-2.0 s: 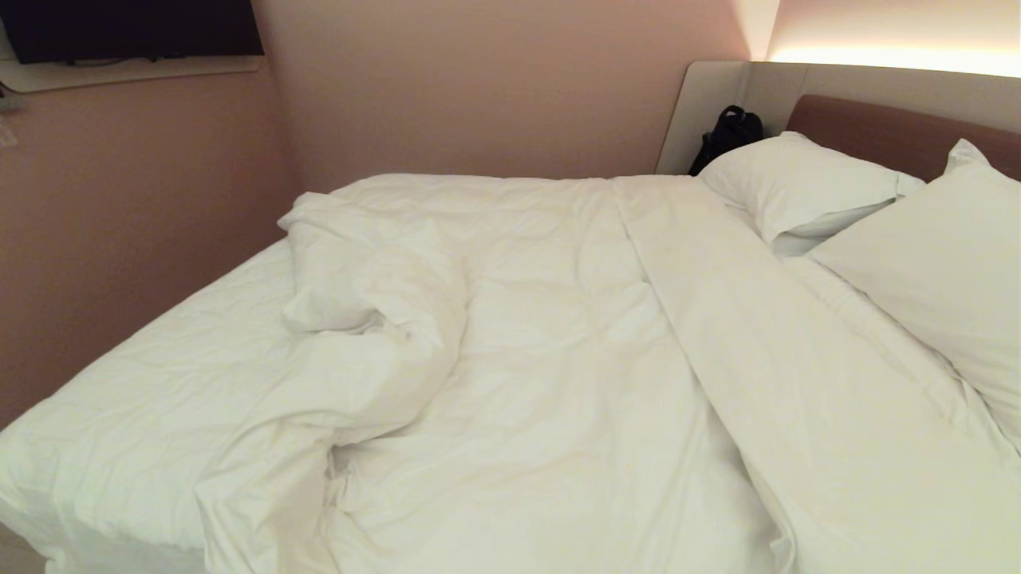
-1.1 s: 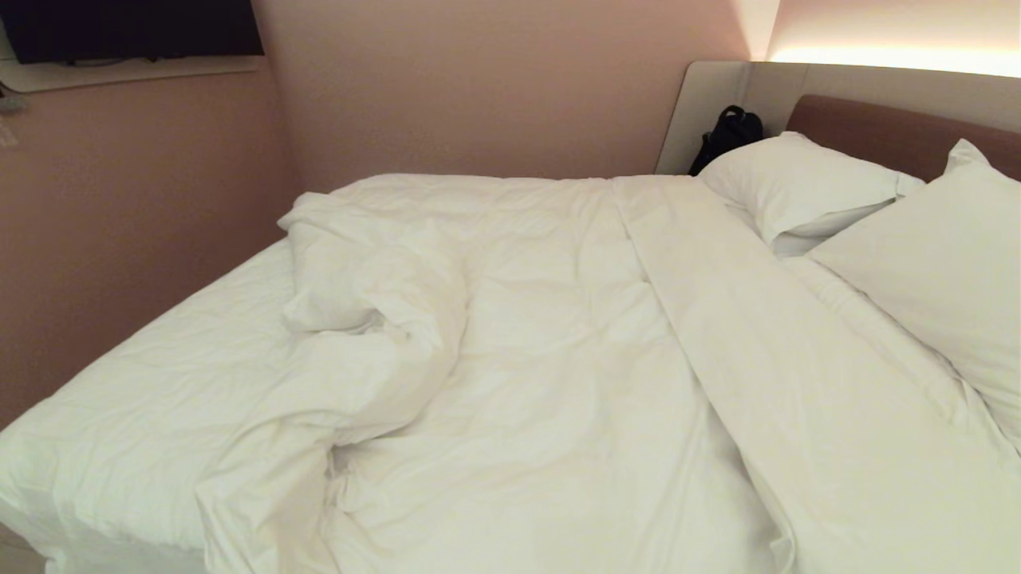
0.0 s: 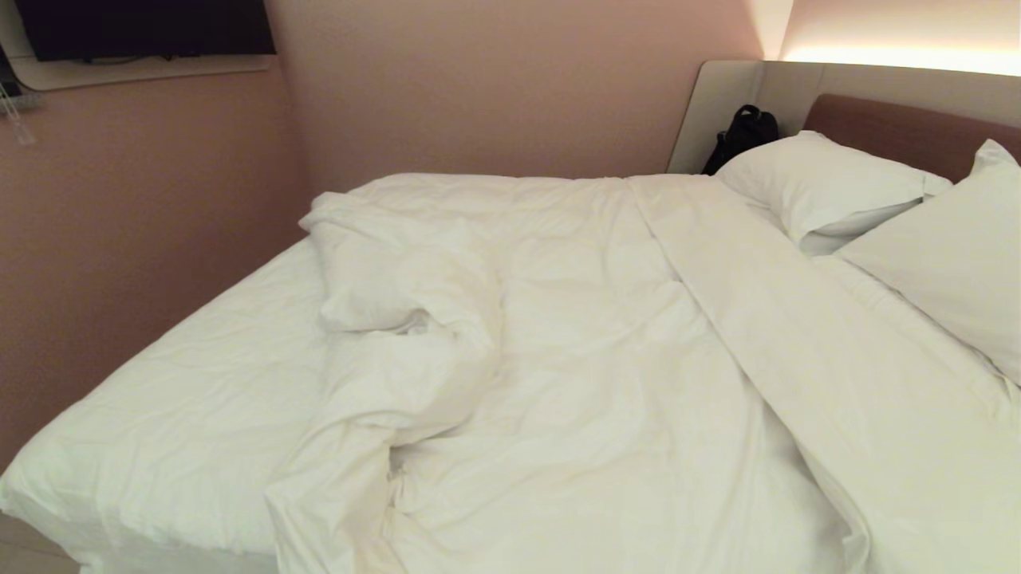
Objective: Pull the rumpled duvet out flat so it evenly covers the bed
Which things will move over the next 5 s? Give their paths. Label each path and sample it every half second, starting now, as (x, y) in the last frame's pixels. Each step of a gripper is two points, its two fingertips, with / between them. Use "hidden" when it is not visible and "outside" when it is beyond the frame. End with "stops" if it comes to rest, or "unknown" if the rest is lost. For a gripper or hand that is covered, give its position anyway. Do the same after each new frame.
white duvet: (638, 383) (684, 376) (717, 369) (746, 360) (771, 350) (787, 341) (801, 332) (811, 323) stops

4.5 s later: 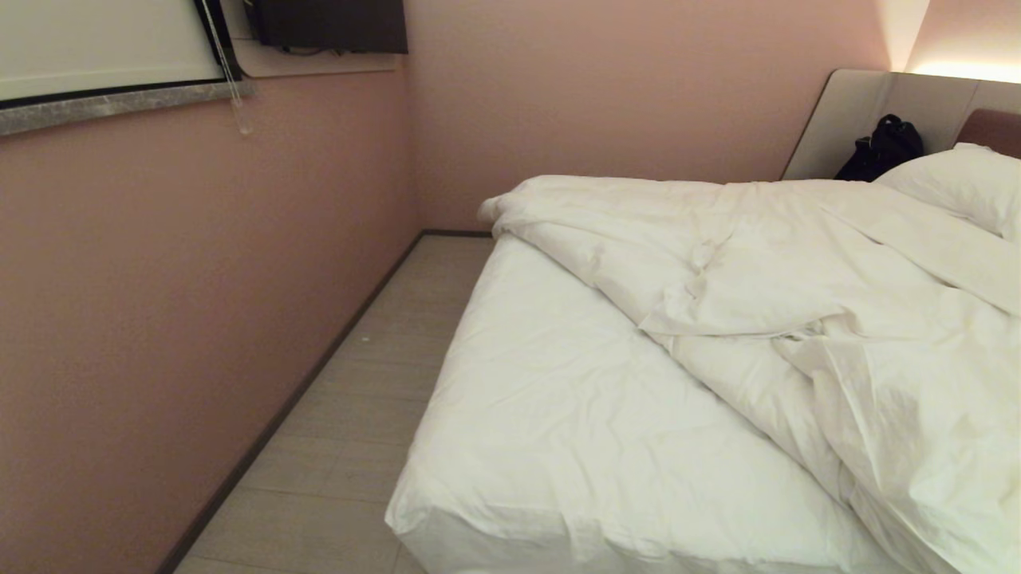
robot's right gripper: outside outside outside outside outside (1004, 386)/(1005, 386) (895, 305)/(895, 305) (869, 309)/(869, 309) (860, 338)/(864, 339) (863, 321)/(910, 338) (875, 327)/(939, 359)

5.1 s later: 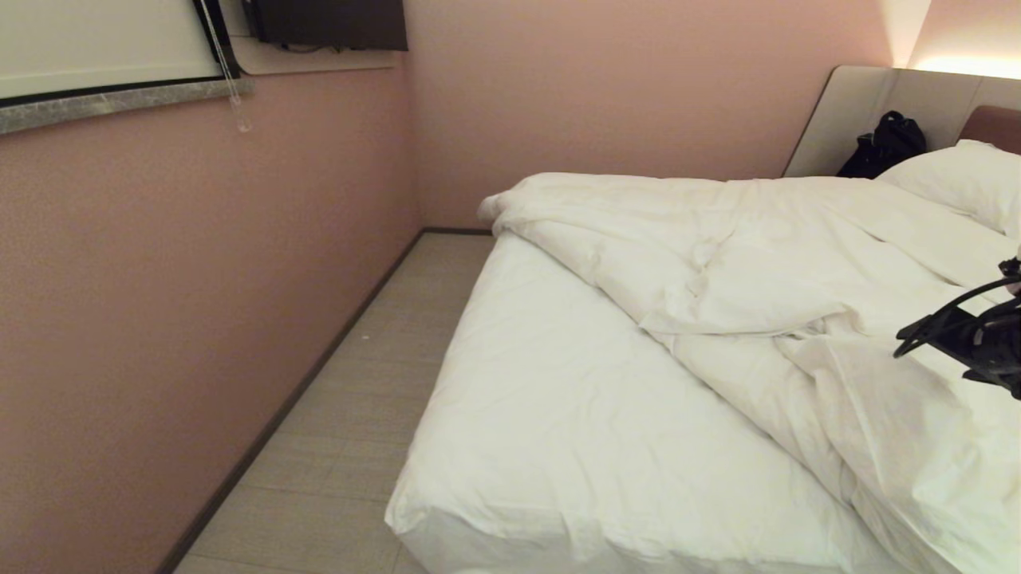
white duvet: (814, 319) (814, 319) (814, 319) (814, 319) (814, 319) (811, 325) (808, 330) (805, 336) (800, 343) stops
robot's right gripper: (878, 334)/(942, 369) (856, 362)/(909, 408) (843, 375)/(891, 423) (844, 391)/(877, 424) (863, 402)/(863, 403) (829, 405)/(829, 406) (827, 418)/(828, 418) (782, 455)/(783, 456) (765, 514)/(766, 514) (755, 538)/(769, 527) (769, 483)/(807, 470)

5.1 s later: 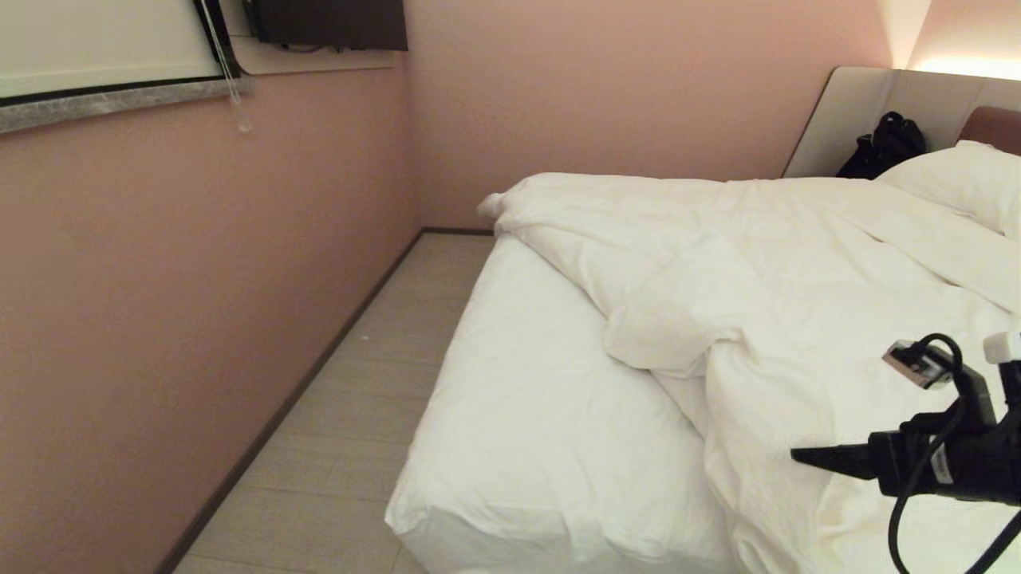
robot's right gripper: (781, 453)/(824, 447) (806, 386)/(845, 401) (827, 375)/(827, 375) (830, 384)/(830, 384) (814, 377)/(838, 401) (795, 377)/(828, 413) (783, 384)/(820, 425) (765, 389)/(804, 430) (763, 391)/(803, 432) (767, 392)/(805, 434) (746, 394)/(783, 435)

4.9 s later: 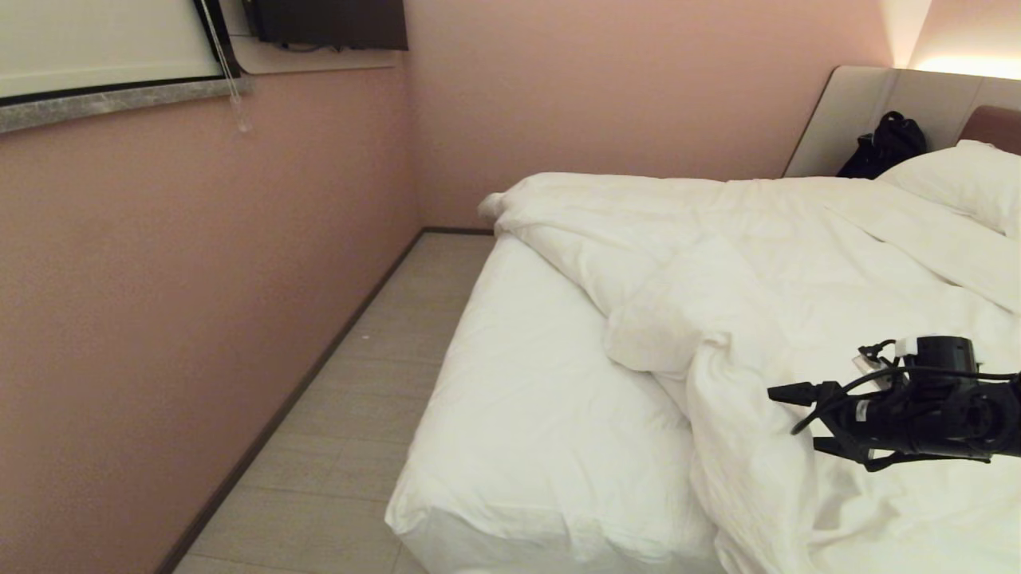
white duvet: (796, 349) (795, 349) (794, 350) (791, 352) (785, 356) (774, 364) (770, 368) stops
robot's right gripper: (749, 395)/(786, 437) (752, 403)/(773, 426) (766, 411)/(767, 412) (762, 405)/(762, 405) (727, 428)/(727, 428) (708, 500)/(708, 500) (697, 543)/(708, 534) (689, 497)/(721, 477) (721, 342)/(747, 345) (682, 310)/(682, 310) (640, 363)/(640, 363)

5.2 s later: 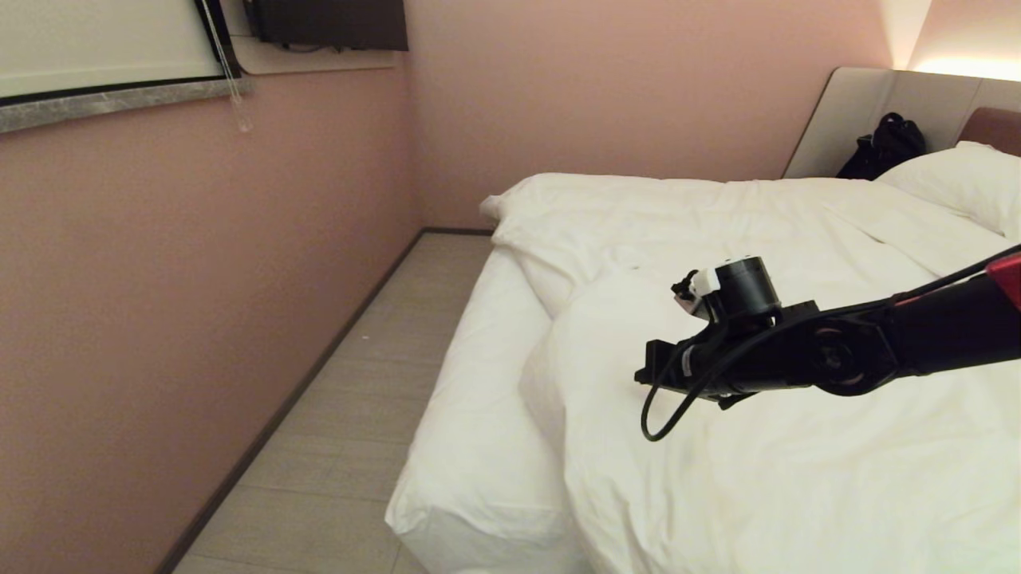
robot's right gripper: (631, 379)/(631, 379) (629, 398)/(629, 398) (631, 382)/(631, 382) (631, 352)/(656, 357) (626, 370)/(674, 380) (621, 388)/(677, 401) (602, 401)/(654, 413) (618, 407)/(626, 409) (592, 400)/(592, 400) (555, 408)/(556, 408) (558, 440)/(562, 440)

